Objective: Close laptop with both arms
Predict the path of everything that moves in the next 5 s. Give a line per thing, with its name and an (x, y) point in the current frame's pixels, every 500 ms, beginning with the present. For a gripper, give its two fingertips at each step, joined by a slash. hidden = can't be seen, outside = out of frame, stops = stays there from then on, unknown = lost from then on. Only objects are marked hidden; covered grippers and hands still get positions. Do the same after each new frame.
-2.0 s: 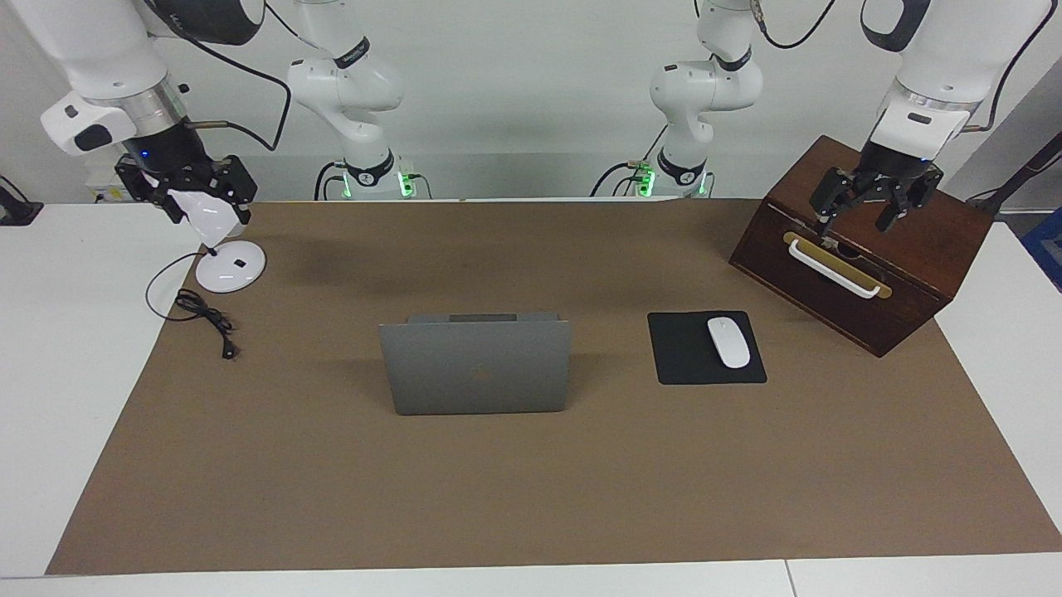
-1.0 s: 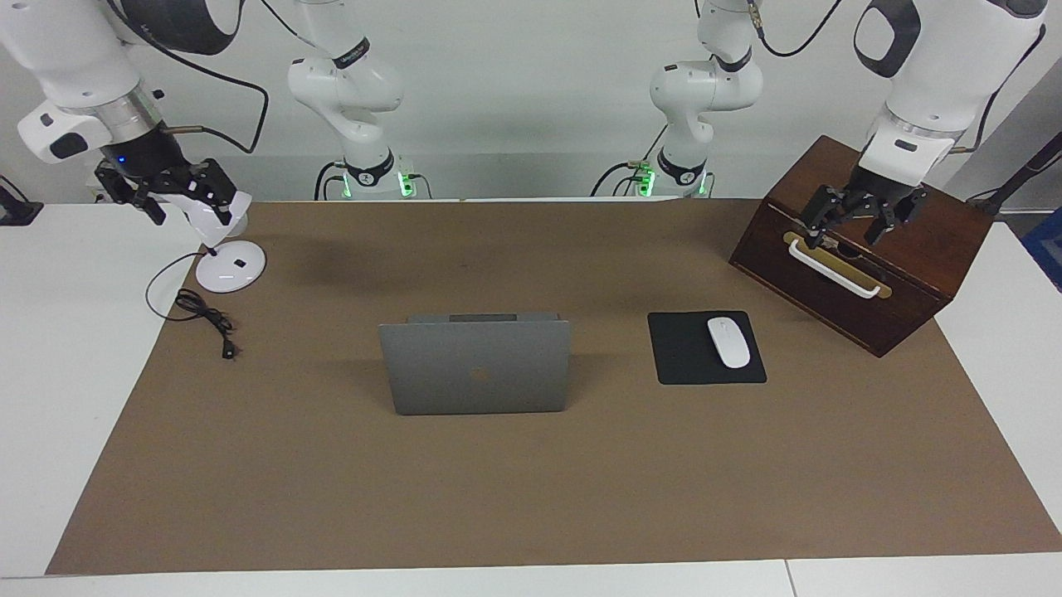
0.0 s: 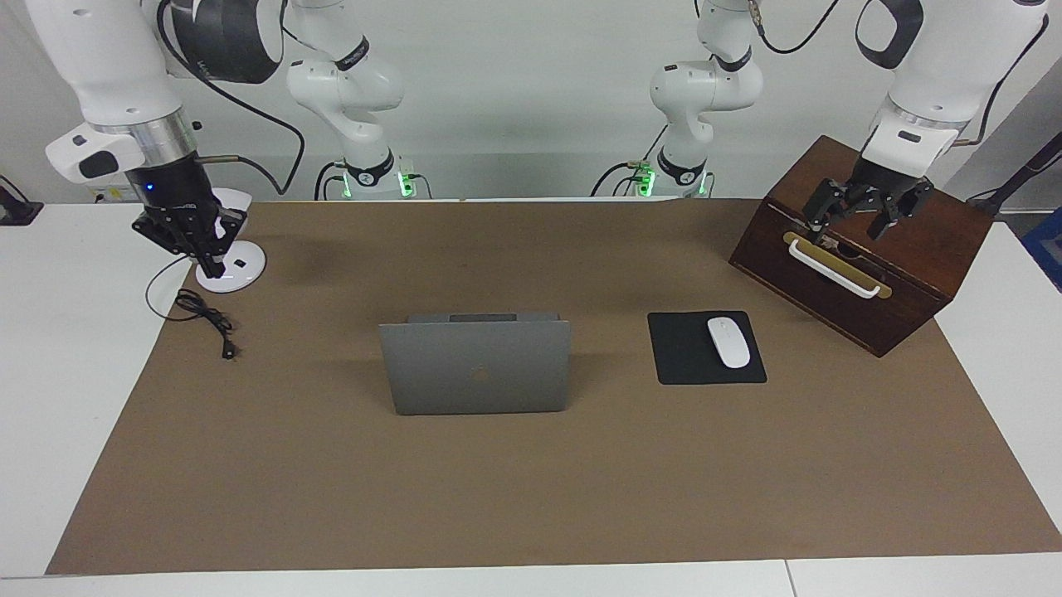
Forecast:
robot's left gripper: (817, 239)/(872, 234) (817, 232)/(872, 228) (816, 232)/(872, 228) (816, 232)/(872, 228) (816, 232)/(872, 228) (819, 238)/(860, 235) (841, 243)/(842, 243) (818, 250)/(819, 250) (776, 273)/(776, 273) (735, 269)/(736, 269) (697, 264)/(697, 264)
robot's right gripper: (212, 275)/(220, 275) (238, 306)/(239, 306) (353, 370)/(354, 370) (389, 389)/(390, 389) (408, 387)/(409, 388) (418, 391)/(419, 391) (414, 394)/(415, 394) (413, 394)/(413, 394) (410, 393)/(410, 393) (408, 393)/(409, 393) (399, 387)/(400, 387)

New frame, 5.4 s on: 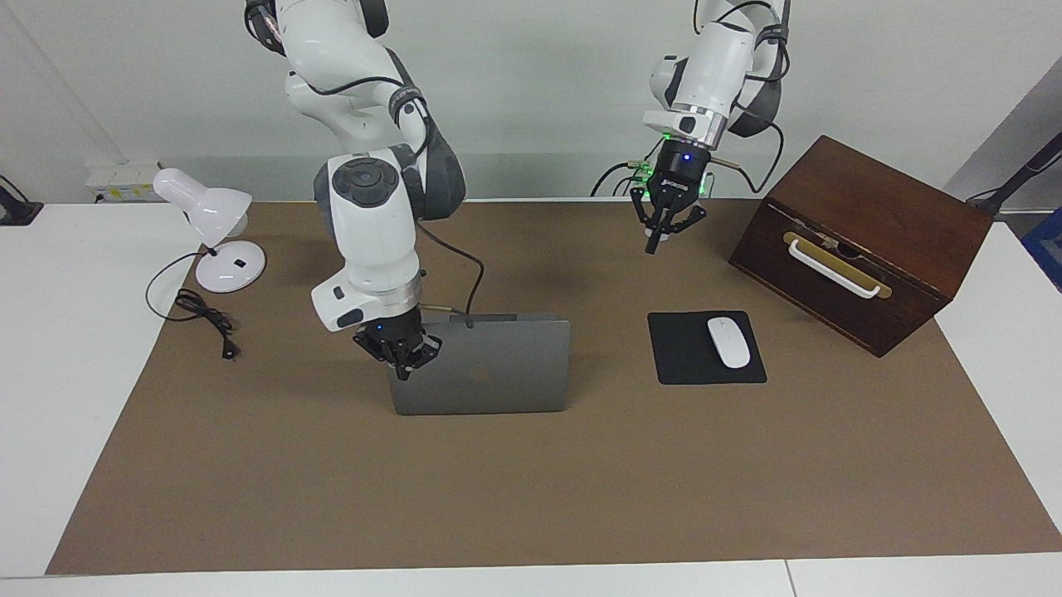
robot's left gripper: (653, 253)/(654, 253) (598, 261)/(599, 261) (569, 287)/(570, 288) (559, 296)/(560, 296) (550, 311)/(550, 311) (548, 319)/(548, 320) stops
robot's right gripper: (404, 376)/(404, 376) (437, 332)/(438, 332) (432, 330)/(432, 331) (436, 328)/(436, 328) (430, 330)/(431, 330) (435, 337)/(436, 338) (438, 344)/(439, 344) (442, 350)/(442, 350) stops

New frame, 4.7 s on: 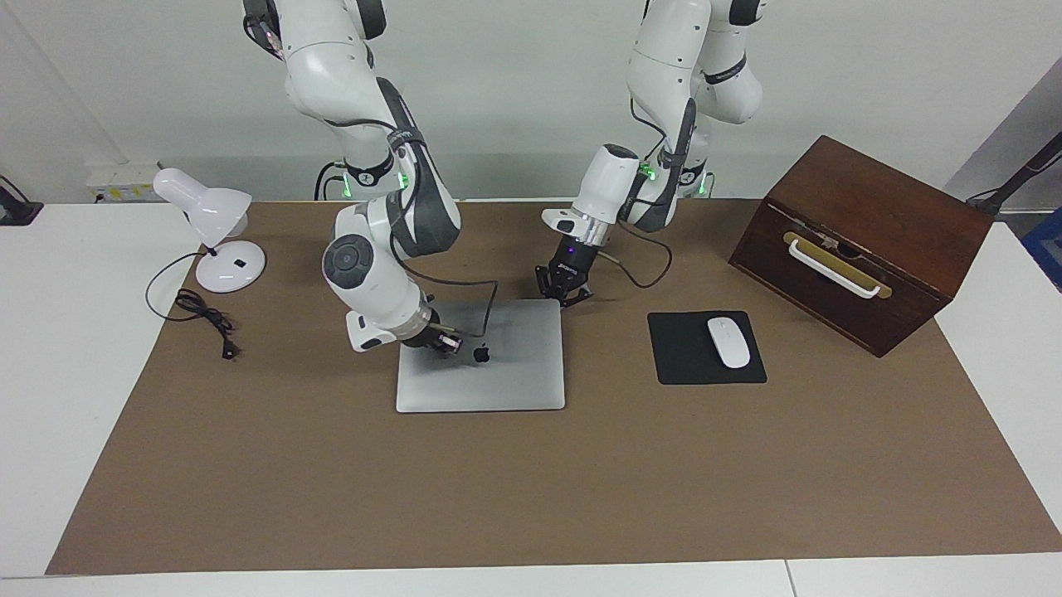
robot's left gripper: (547, 320)/(548, 320) (547, 320)/(548, 320) (547, 320)/(548, 320) (551, 322)/(551, 322) (566, 314)/(566, 314) (622, 265)/(623, 265) (692, 210)/(692, 211) (768, 183)/(769, 183) (777, 167)/(823, 176) (801, 163)/(858, 170) (821, 191)/(879, 197)
robot's right gripper: (445, 354)/(446, 354) (446, 355)/(446, 355) (417, 358)/(418, 358) (351, 365)/(351, 365) (312, 364)/(328, 366) (280, 359)/(332, 363) (279, 359)/(331, 363) (272, 360)/(325, 362) stops

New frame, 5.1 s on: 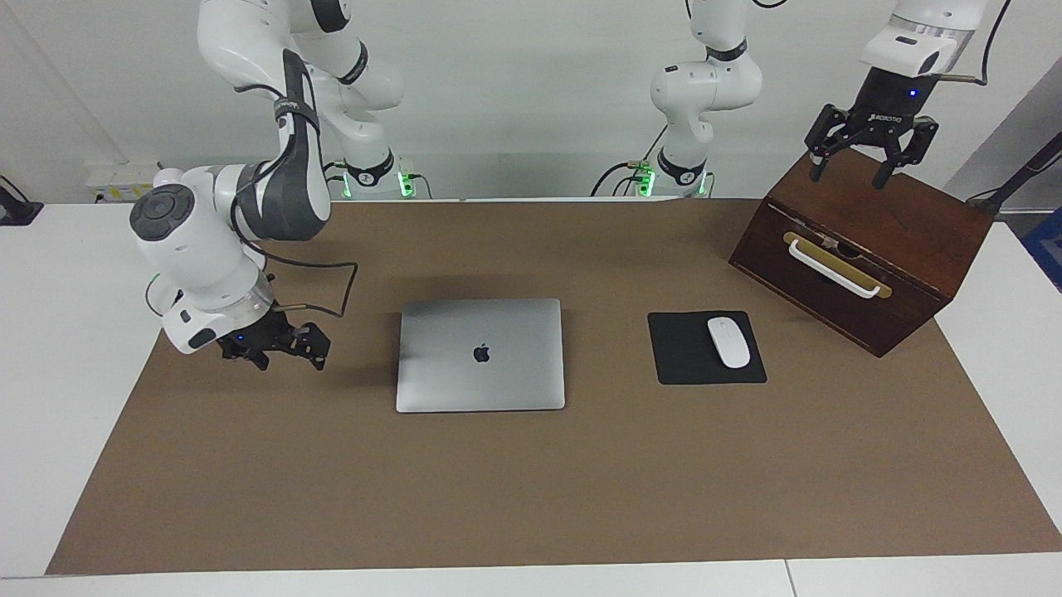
robot's left gripper: (822, 201)/(879, 206) (820, 230)/(875, 234) (830, 223)/(886, 226) (841, 221)/(899, 223) stops
robot's right gripper: (269, 366)/(320, 366) (269, 366)/(321, 366) (268, 366)/(320, 365) (266, 365)/(318, 365) (264, 365)/(315, 365) (262, 365)/(314, 365) (262, 364)/(314, 365) (254, 364)/(307, 365) (252, 365)/(306, 365) stops

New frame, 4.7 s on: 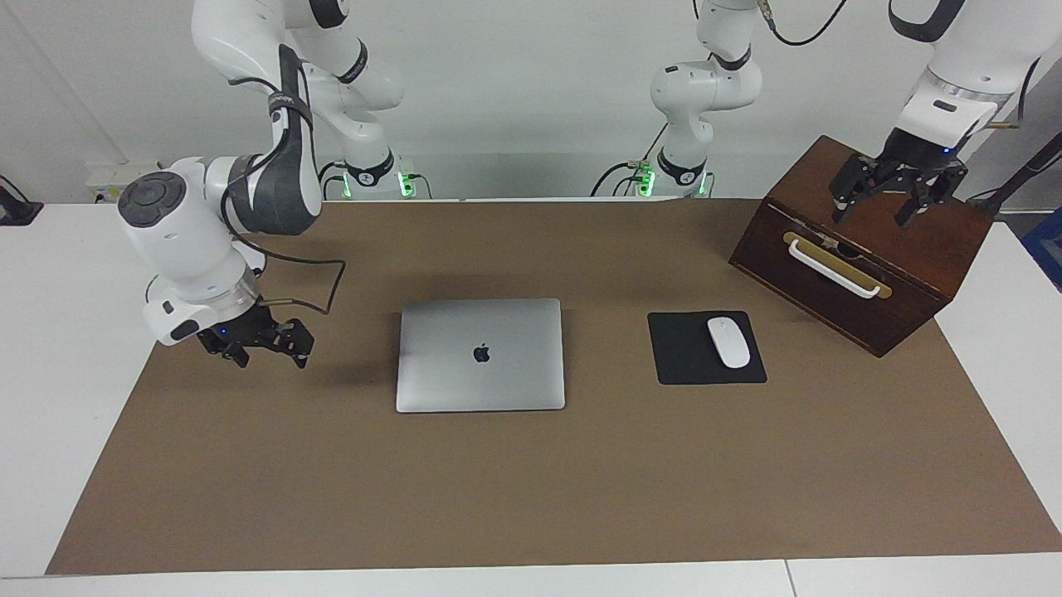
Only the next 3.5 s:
robot's right gripper: (247, 363)/(301, 364) (242, 363)/(296, 364) (237, 356)/(292, 357) (221, 332)/(279, 333) (186, 288)/(247, 291) (166, 241)/(230, 244) (169, 227)/(231, 231) (175, 222)/(236, 225)

